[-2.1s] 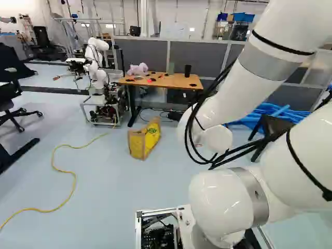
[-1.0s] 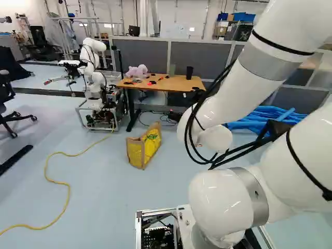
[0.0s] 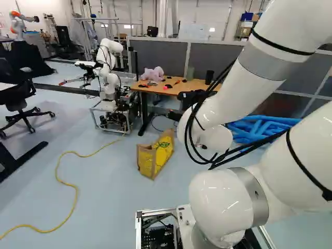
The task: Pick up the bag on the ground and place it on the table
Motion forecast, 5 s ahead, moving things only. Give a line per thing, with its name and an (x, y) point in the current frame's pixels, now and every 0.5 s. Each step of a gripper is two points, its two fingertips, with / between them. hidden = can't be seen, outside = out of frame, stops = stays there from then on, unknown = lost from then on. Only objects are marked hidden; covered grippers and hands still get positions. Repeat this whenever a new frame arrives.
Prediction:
yellow and brown tote bag: (155, 156) (163, 161) (164, 168) (166, 175) stops
robot's right gripper: (172, 112)/(194, 111) (172, 112)/(194, 111) (172, 112)/(194, 111) (172, 112)/(194, 111) (171, 111)/(194, 110) (170, 109)/(192, 109) (169, 115)/(189, 115) (169, 118)/(188, 118) (168, 123)/(186, 123) (168, 129)/(186, 130) (168, 132)/(185, 134)

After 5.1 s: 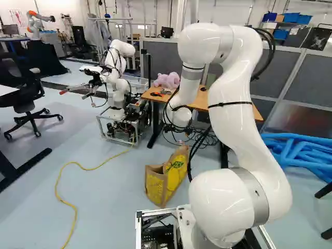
robot's right gripper: (168, 133)/(185, 135) (167, 138)/(184, 141) (168, 144)/(184, 148) (168, 146)/(183, 153) (169, 148)/(182, 158) (169, 150)/(180, 162) (169, 153)/(180, 165) (169, 156)/(179, 167) (168, 157)/(178, 168) (167, 158)/(177, 170) (167, 161)/(177, 172)

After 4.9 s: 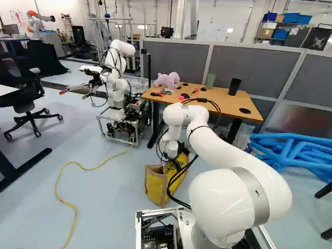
yellow and brown tote bag: (166, 177) (166, 177) (165, 176) (165, 176) (165, 174) (164, 173) (164, 171) (163, 170) stops
robot's right gripper: (167, 160)/(177, 171) (168, 164)/(174, 171) (171, 167)/(172, 168) (171, 165)/(172, 166) (171, 162)/(172, 163) (172, 161)/(172, 162) (171, 159)/(172, 160) (172, 158)/(172, 158) (171, 155)/(172, 156) stops

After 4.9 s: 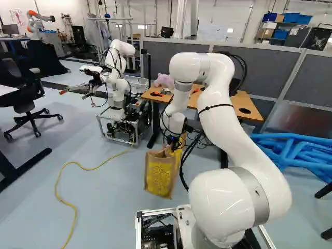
yellow and brown tote bag: (164, 168) (164, 168) (164, 167) (163, 165) (162, 162) (161, 159) (161, 155) (162, 152) (164, 147) (167, 143) (169, 140)
robot's right gripper: (171, 152)/(172, 153) (172, 153)/(173, 153) (172, 153)/(173, 154) (172, 150)/(173, 151) (172, 148)/(173, 149) (171, 145)/(172, 146) (171, 140)/(172, 141) (172, 134)/(173, 135) (173, 128)/(175, 129) (174, 122)/(176, 123) (176, 119)/(177, 120)

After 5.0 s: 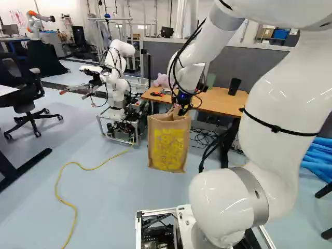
yellow and brown tote bag: (169, 140) (169, 136) (170, 130) (171, 122) (171, 113) (171, 105) (172, 97) (174, 90) (175, 82) (175, 75) (176, 71)
robot's right gripper: (176, 119)/(177, 120) (177, 117)/(179, 118) (180, 114)/(182, 115) (183, 110)/(184, 111) (182, 103)/(183, 103) (181, 93)/(182, 94) (181, 86)/(182, 87) (181, 79)/(182, 80) (181, 73)/(182, 74) (180, 67)/(182, 68) (180, 63)/(182, 64)

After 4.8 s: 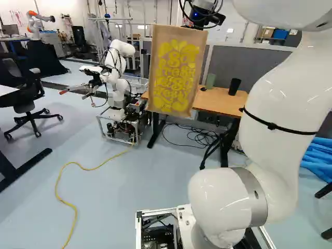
yellow and brown tote bag: (176, 71) (177, 71) (177, 71) (179, 71) (180, 71) (184, 72) (176, 70) (185, 73) (179, 71) stops

